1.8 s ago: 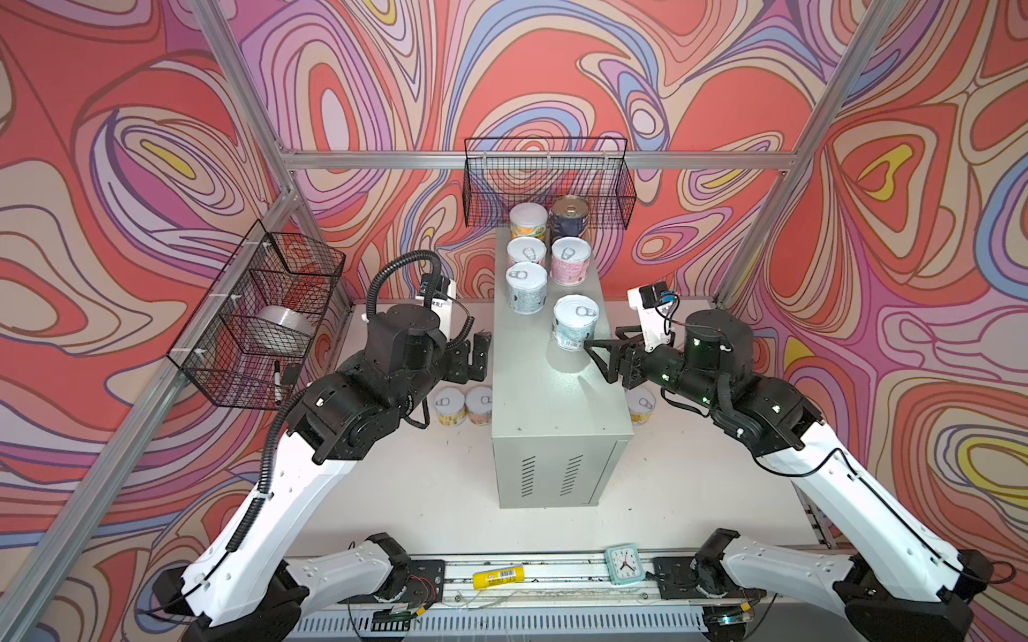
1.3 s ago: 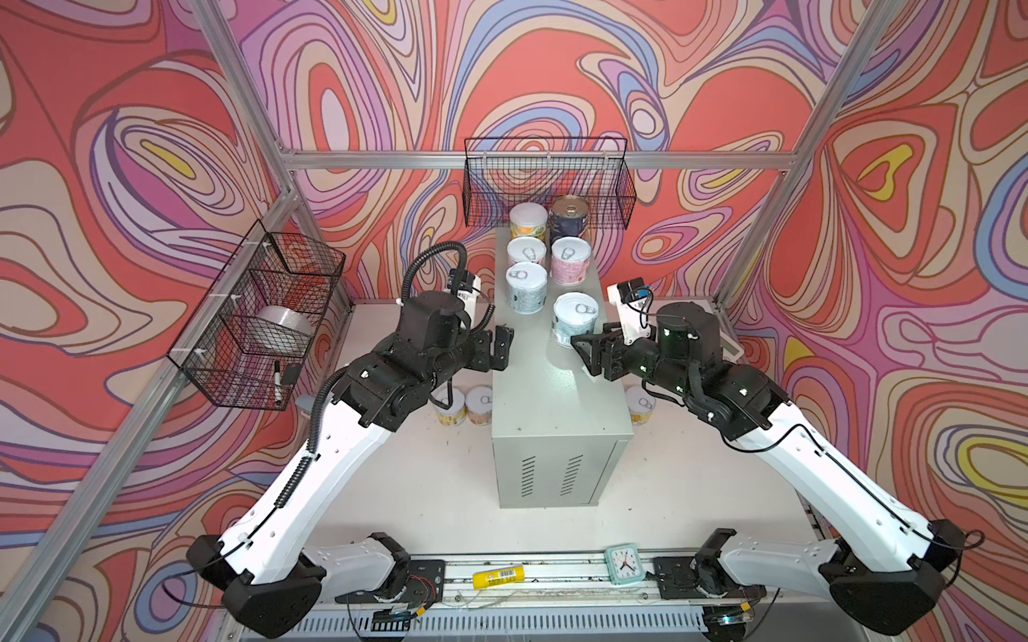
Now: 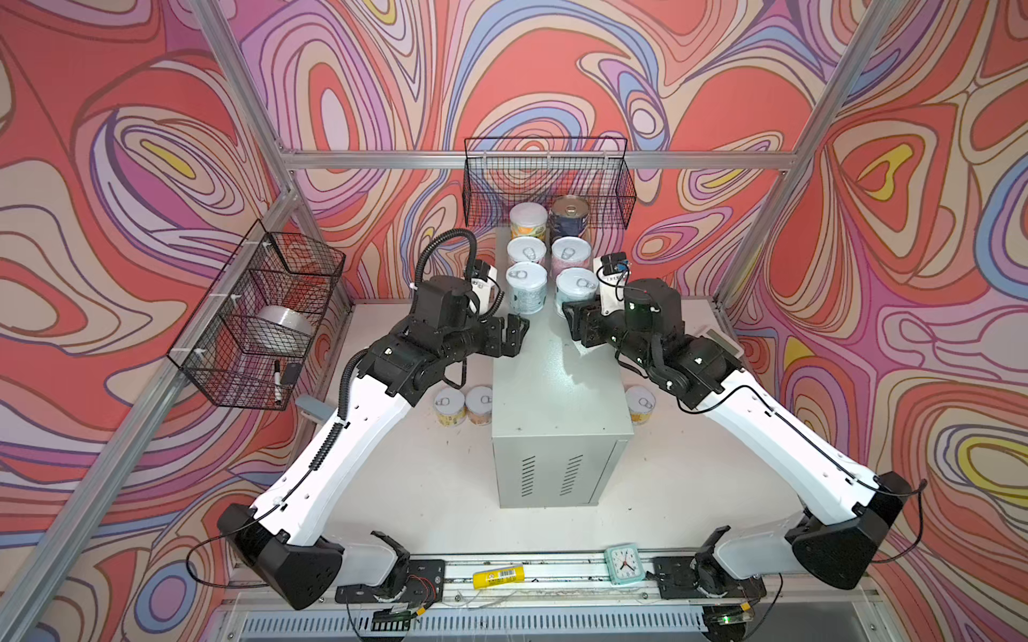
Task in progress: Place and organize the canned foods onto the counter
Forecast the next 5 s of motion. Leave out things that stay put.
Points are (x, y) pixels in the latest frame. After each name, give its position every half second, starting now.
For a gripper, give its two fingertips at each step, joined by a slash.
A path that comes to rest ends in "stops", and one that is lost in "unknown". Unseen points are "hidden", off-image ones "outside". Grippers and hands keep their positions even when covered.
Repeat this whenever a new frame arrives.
robot's left gripper: (486, 316)/(527, 324) (493, 316)/(532, 324) (496, 315)/(532, 323) (496, 315)/(532, 322) (496, 314)/(531, 321) (477, 314)/(521, 323) (409, 353)/(458, 353) (413, 415)/(455, 405) (421, 425)/(459, 414) (430, 416)/(464, 407) (433, 399)/(465, 391)
robot's right gripper: (564, 305)/(593, 299) (568, 298)/(596, 293) (565, 298)/(592, 293) (568, 296)/(594, 292) (567, 297)/(592, 293) (575, 296)/(601, 292) (648, 292)/(682, 298) (637, 361)/(671, 369) (629, 353)/(660, 360) (626, 345)/(655, 352) (624, 343)/(653, 350)

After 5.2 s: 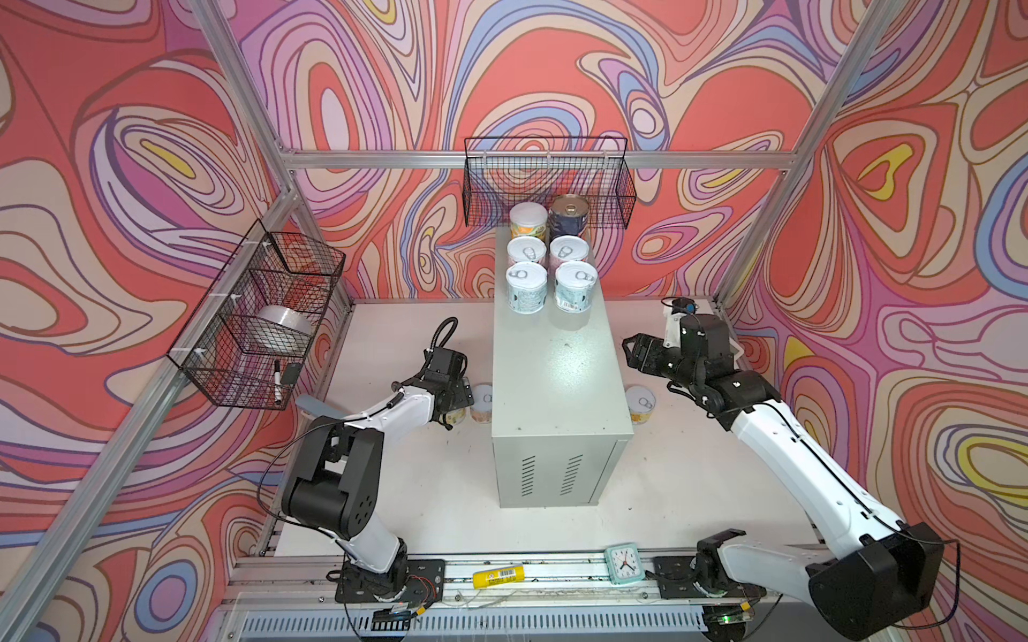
yellow can: (450, 406) hidden (450, 406) (441, 384) (429, 351) hidden hidden (522, 329) stops
robot's left gripper: (432, 402)/(464, 393) (436, 412)/(464, 405) (438, 413)/(463, 408) (424, 378)/(455, 375) (418, 342)/(455, 347) (483, 318)/(517, 333) (509, 318)/(541, 334) (512, 306)/(559, 328) (491, 285)/(543, 308) (480, 324)/(522, 346) (493, 319)/(528, 338)
robot's right gripper: (624, 343)/(653, 349) (624, 342)/(653, 349) (624, 339)/(652, 346) (624, 338)/(652, 344) (634, 326)/(663, 332) (648, 318)/(677, 324) (653, 318)/(682, 324) (650, 319)/(678, 325) (648, 320)/(677, 325) stops

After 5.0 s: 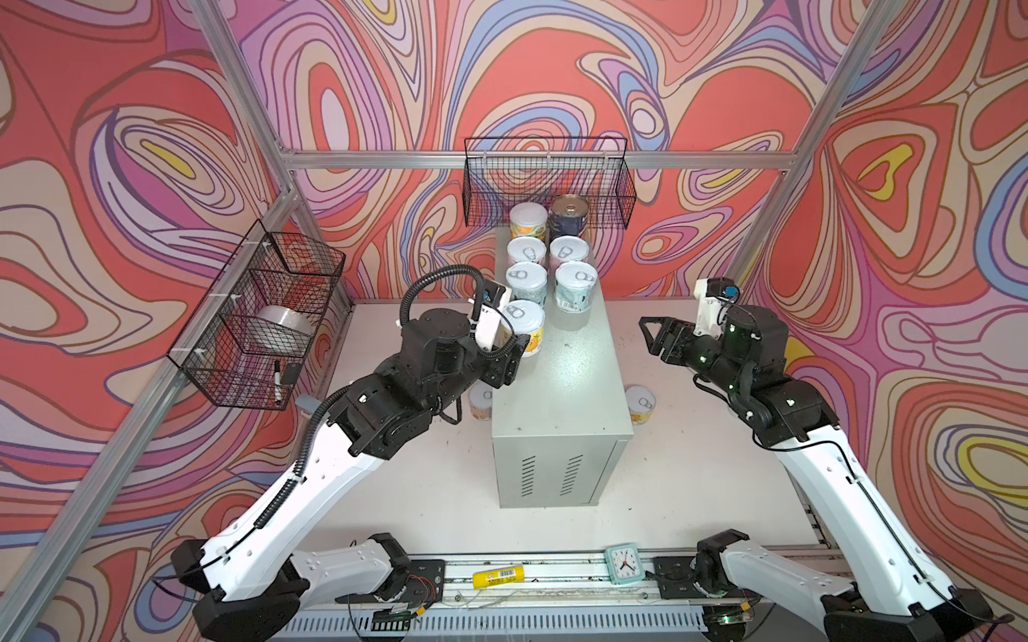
robot's left gripper: (493, 319)/(528, 338) (500, 318)/(533, 335) (503, 316)/(533, 331) (505, 317)/(533, 331) (507, 318)/(532, 331) (506, 318)/(534, 332) (458, 317)/(508, 337) (408, 373)/(459, 379) (405, 409)/(446, 401) (425, 405)/(461, 397) (435, 401)/(468, 394)
robot's right gripper: (641, 320)/(668, 326) (642, 321)/(669, 327) (642, 322)/(669, 328) (642, 325)/(669, 331) (644, 326)/(671, 332) (643, 329)/(671, 336) (638, 356)/(670, 363) (631, 395)/(663, 402) (625, 408)/(657, 414) stops

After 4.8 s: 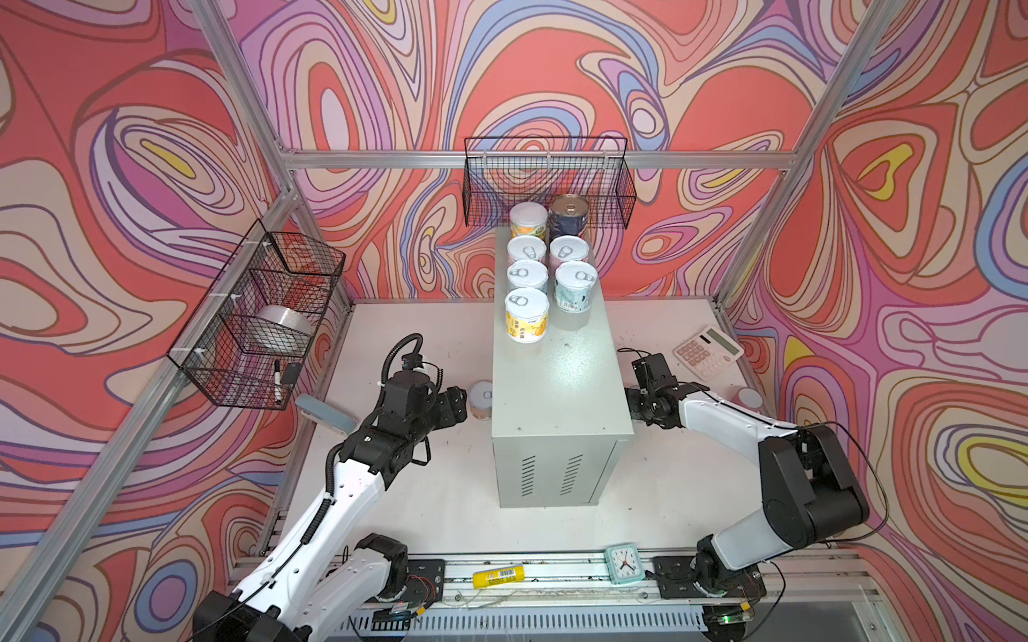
yellow can: hidden hidden hidden (639, 401) hidden (653, 327) (609, 319) (587, 321) stops
robot's left gripper: (432, 401)/(464, 394) (437, 402)/(470, 395) (437, 402)/(470, 395) (438, 400)/(471, 394) (436, 396)/(470, 390) (437, 388)/(474, 386) (430, 389)/(468, 387) (429, 389)/(467, 387) (430, 390)/(467, 389) (426, 370)/(465, 369) (441, 328)/(481, 329)
robot's right gripper: (624, 406)/(655, 411) (621, 401)/(650, 407) (620, 400)/(647, 405) (630, 392)/(660, 398) (655, 347)/(688, 352) (649, 316)/(680, 319) (584, 323)/(618, 317) (565, 326)/(599, 317) (558, 325)/(601, 313) (574, 309)/(614, 299) (596, 337)/(626, 330)

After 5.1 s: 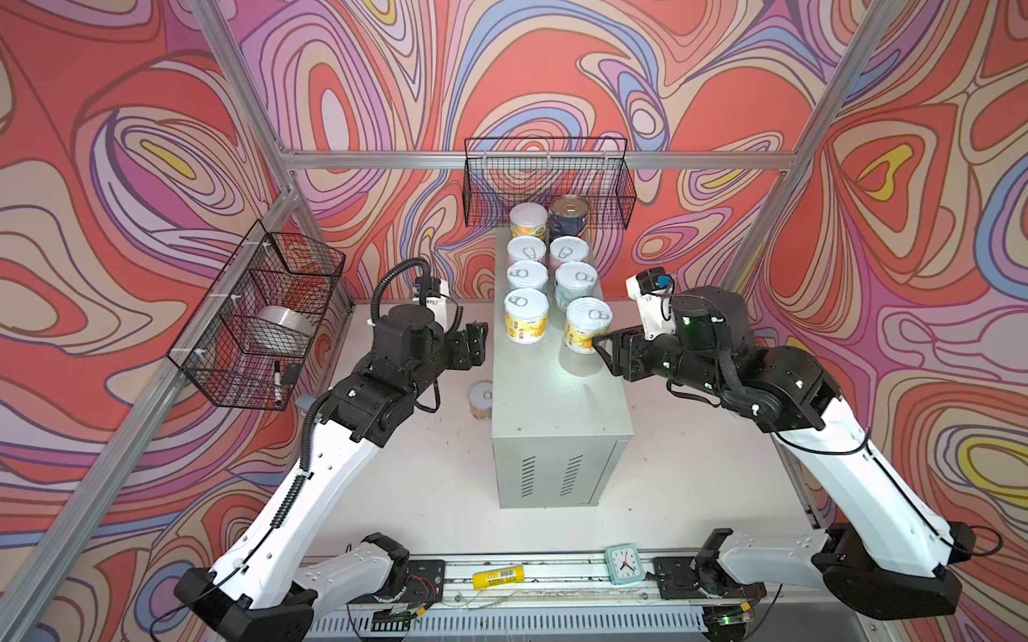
robot's left gripper: (447, 325)/(486, 327) (462, 322)/(500, 325) (469, 321)/(505, 325) (471, 322)/(508, 326) (470, 322)/(507, 325) (438, 318)/(486, 322) (393, 361)/(440, 354) (417, 381)/(457, 372) (431, 378)/(469, 370) stops
robot's right gripper: (593, 341)/(620, 334) (584, 337)/(611, 331) (578, 336)/(604, 330) (577, 333)/(602, 326) (574, 331)/(599, 324) (590, 320)/(623, 311) (647, 323)/(685, 325) (633, 347)/(671, 355) (609, 372)/(642, 381) (600, 386)/(631, 396) (595, 391)/(624, 399)

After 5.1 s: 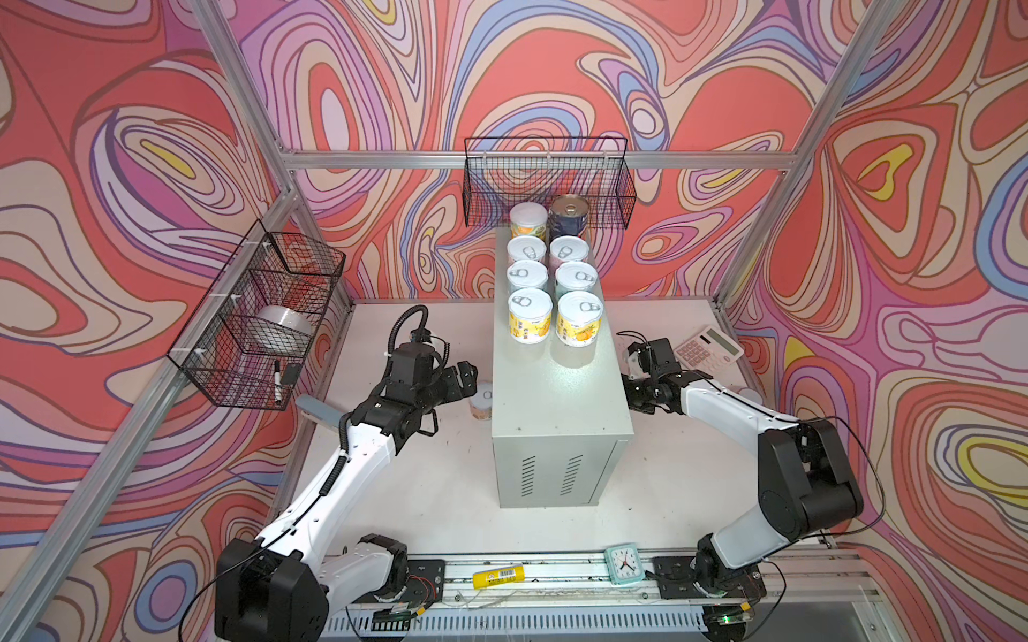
pale can with white lid: hidden hidden hidden hidden hidden hidden hidden (642, 345) (615, 354) (589, 363) (589, 363)
robot's right gripper: (594, 393)/(623, 401) (587, 396)/(617, 402) (593, 388)/(623, 393) (594, 389)/(623, 393) (597, 393)/(622, 397) (613, 381)/(640, 384) (652, 346)/(687, 347) (618, 350)/(653, 340) (587, 364)/(621, 349) (573, 370)/(605, 354) (562, 369)/(603, 349)

